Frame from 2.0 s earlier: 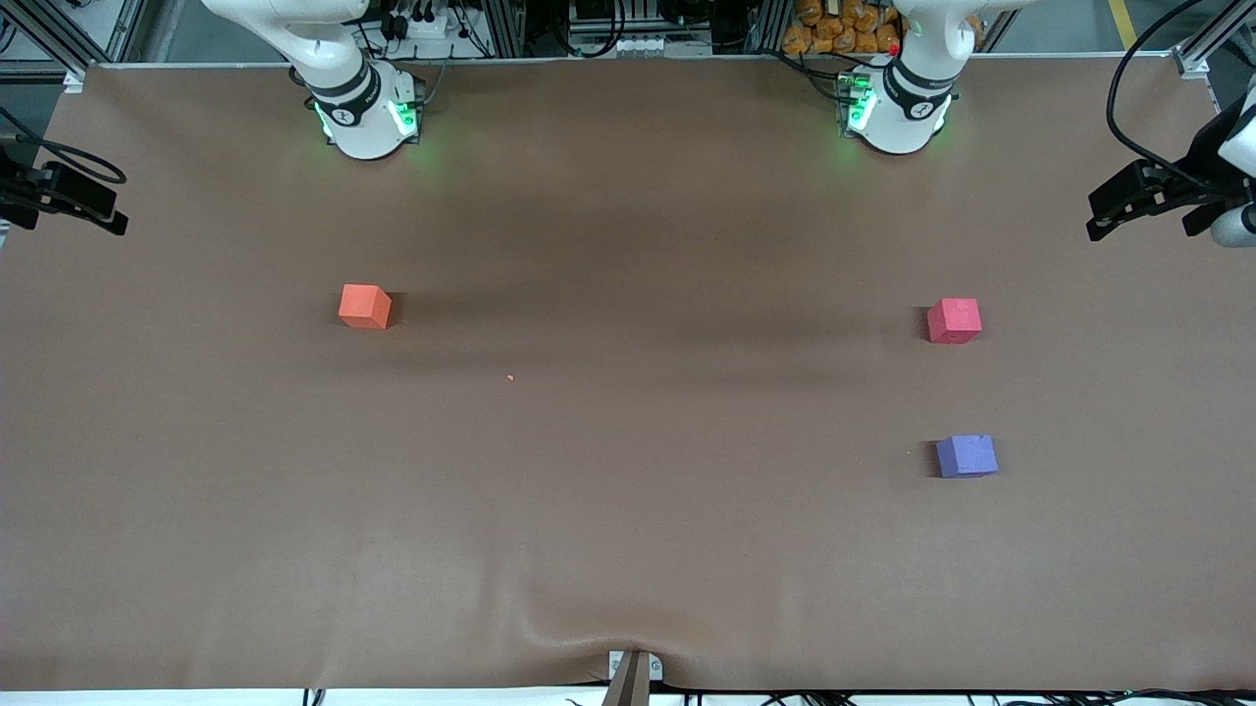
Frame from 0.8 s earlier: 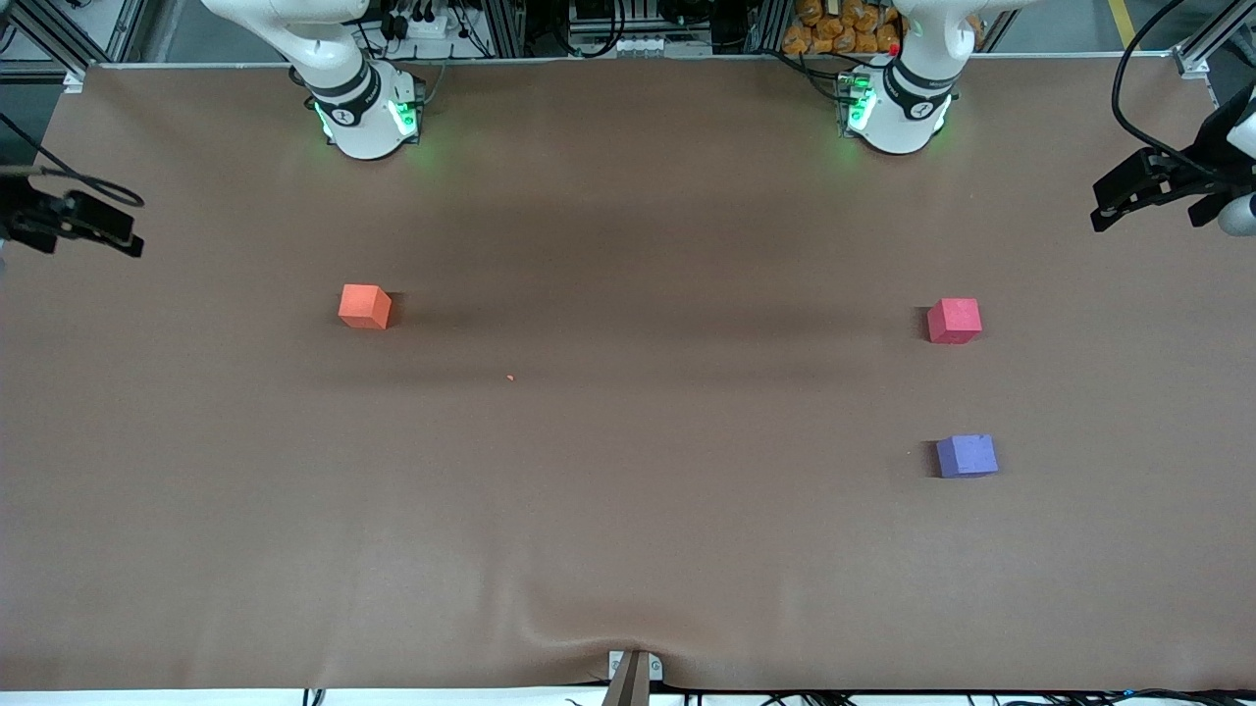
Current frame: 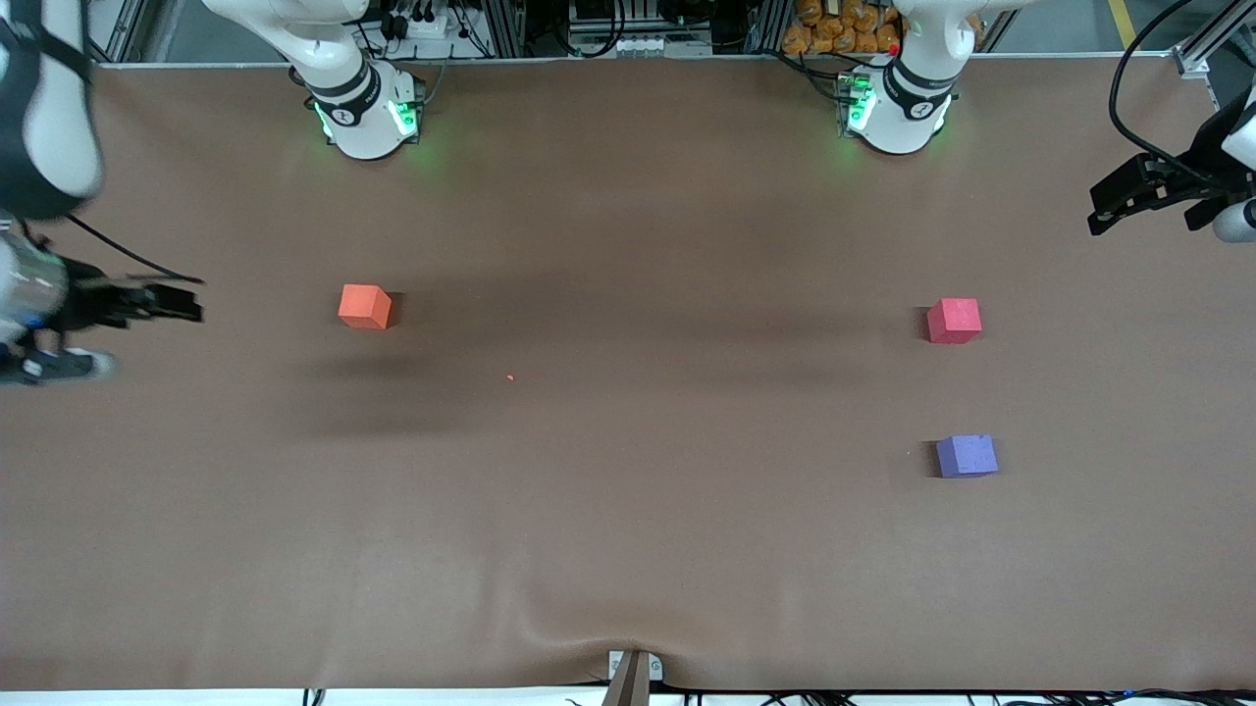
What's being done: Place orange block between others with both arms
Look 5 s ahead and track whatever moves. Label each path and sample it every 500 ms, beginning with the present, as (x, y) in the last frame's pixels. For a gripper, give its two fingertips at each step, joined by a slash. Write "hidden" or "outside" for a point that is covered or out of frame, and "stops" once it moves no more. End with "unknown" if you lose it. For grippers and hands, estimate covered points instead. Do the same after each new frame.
orange block: (365, 306) (365, 306) (365, 306) (365, 306) (395, 318) (478, 350) (597, 367) (668, 370) (680, 373) stops
robot's left gripper: (1095, 228)/(1183, 223) (1094, 230)/(1182, 224) (1094, 230)/(1182, 225) (1092, 232)/(1179, 227) (1091, 233)/(1178, 228) (1089, 235)/(1176, 230) (1087, 236)/(1174, 231) (1084, 238)/(1171, 233) (1084, 239)/(1170, 235) (1047, 247)/(1132, 246) (867, 298)/(941, 294)
robot's right gripper: (128, 320)/(196, 314) (245, 345)/(301, 335) (303, 323)/(351, 315) (329, 317)/(374, 310) (357, 308)/(385, 305) (429, 356)/(458, 345) (599, 385)/(625, 368) (656, 375)/(689, 354) (660, 378)/(705, 348) (531, 420)/(587, 397) (274, 442)/(336, 430)

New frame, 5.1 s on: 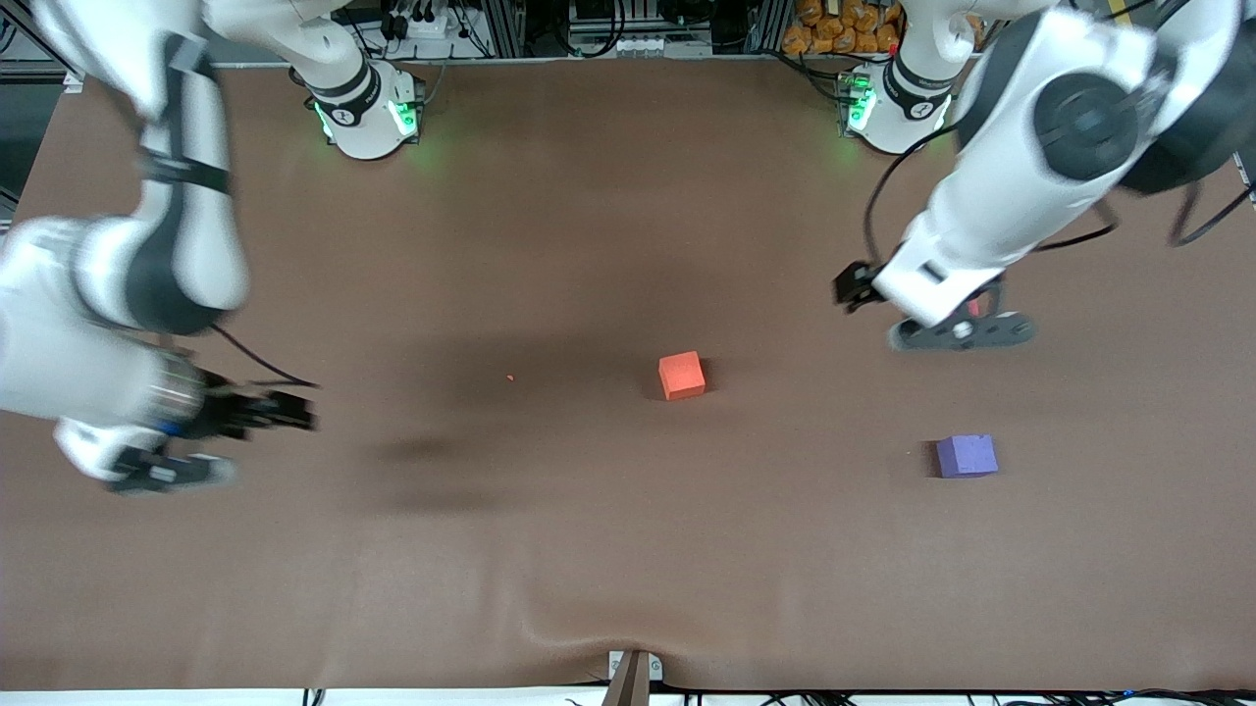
orange block: (681, 375) (681, 375) (681, 375) hidden hidden hidden (681, 375) hidden (813, 401) (933, 398) (990, 392)
robot's left gripper: (848, 308)/(921, 304) (716, 351)/(780, 346) (666, 373)/(722, 366) (654, 371)/(707, 364) (661, 375)/(713, 366) (657, 382)/(707, 367) (658, 379)/(698, 365) (679, 393)/(710, 383) (808, 411)/(842, 403) (925, 398)/(962, 396) (996, 386)/(1030, 387)
robot's right gripper: (241, 430)/(303, 422) (96, 325)/(158, 326) (96, 290)/(163, 291) (51, 255)/(122, 258) (42, 222)/(118, 227) (36, 218)/(115, 225) (26, 229)/(112, 232) (27, 230)/(113, 233) (35, 226)/(118, 234) stops

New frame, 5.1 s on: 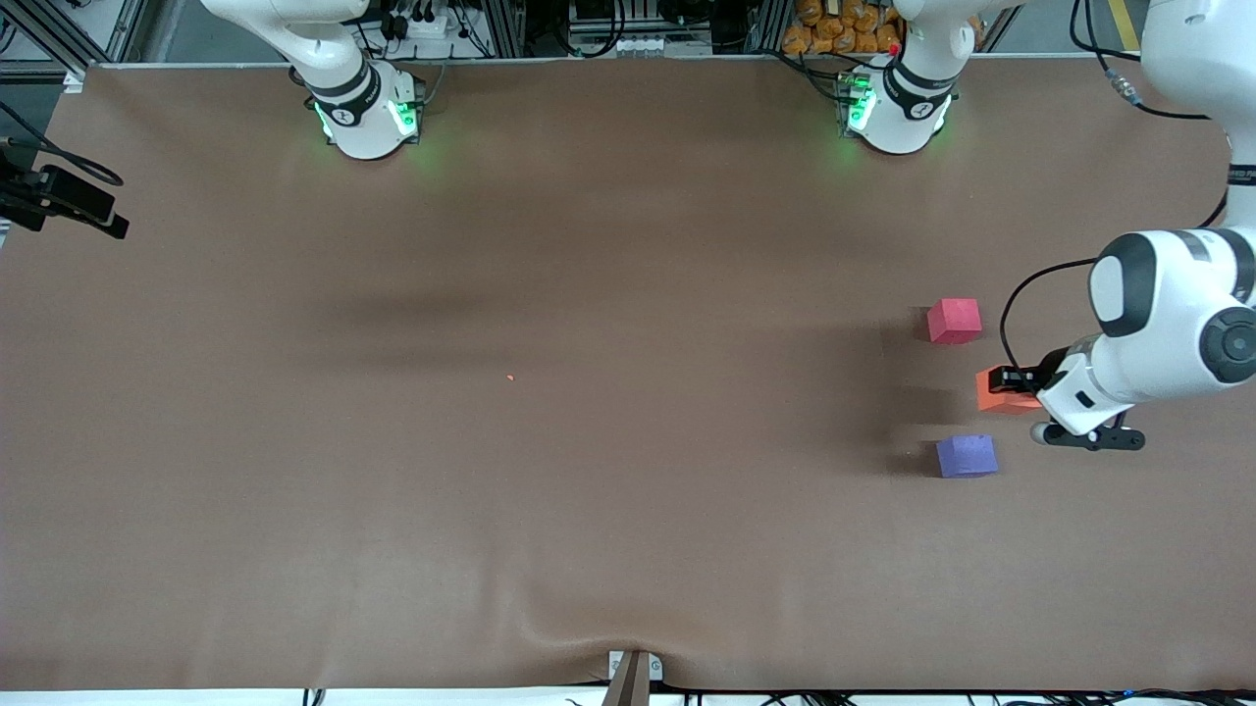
orange block: (1005, 390) (987, 391) (974, 393) (967, 394) stops
robot's left gripper: (993, 387)/(1026, 389) (971, 387)/(1004, 391) (963, 389)/(995, 393) (955, 391)/(986, 396) (949, 391)/(979, 395) (948, 391)/(978, 394) (946, 390)/(977, 394) (945, 391)/(983, 395) (947, 401)/(1000, 407) (1005, 406)/(1068, 407) (1052, 368)/(1129, 362)

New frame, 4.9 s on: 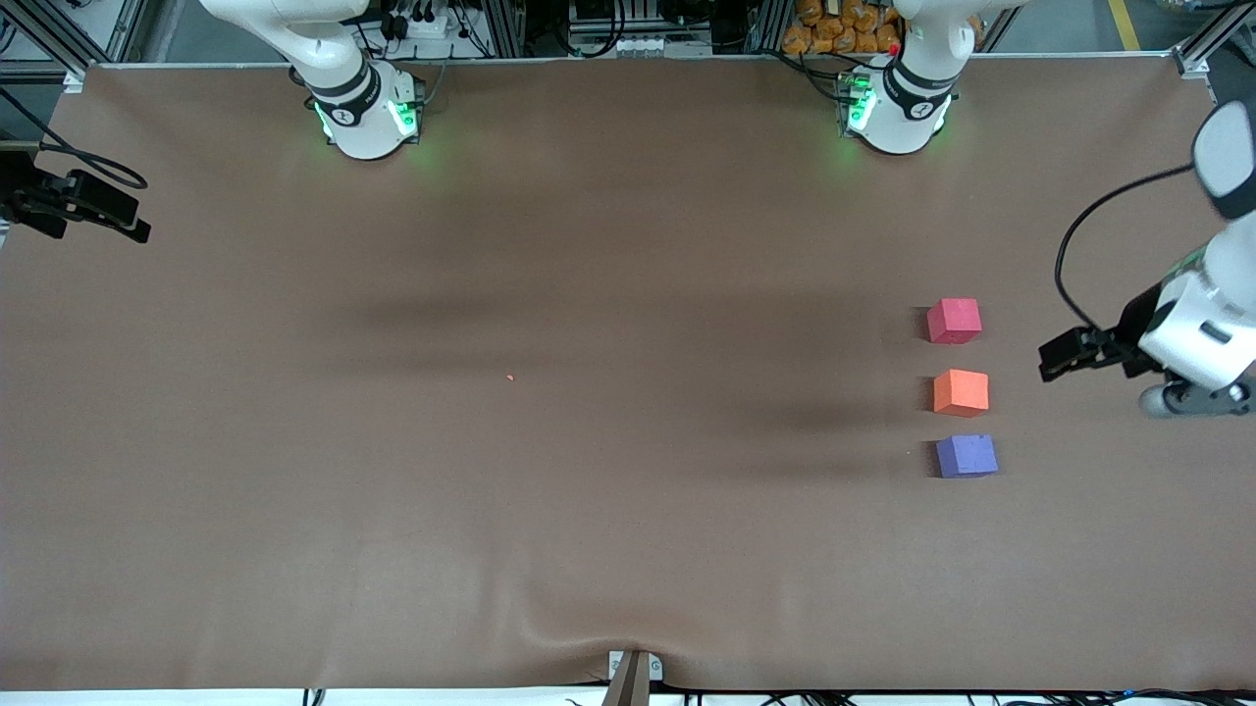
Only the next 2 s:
robot's left gripper: (1046, 377)/(1121, 372) (1076, 319)/(1159, 311) (1049, 313)/(1129, 309) (1045, 307)/(1125, 304) (1042, 269)/(1123, 265)

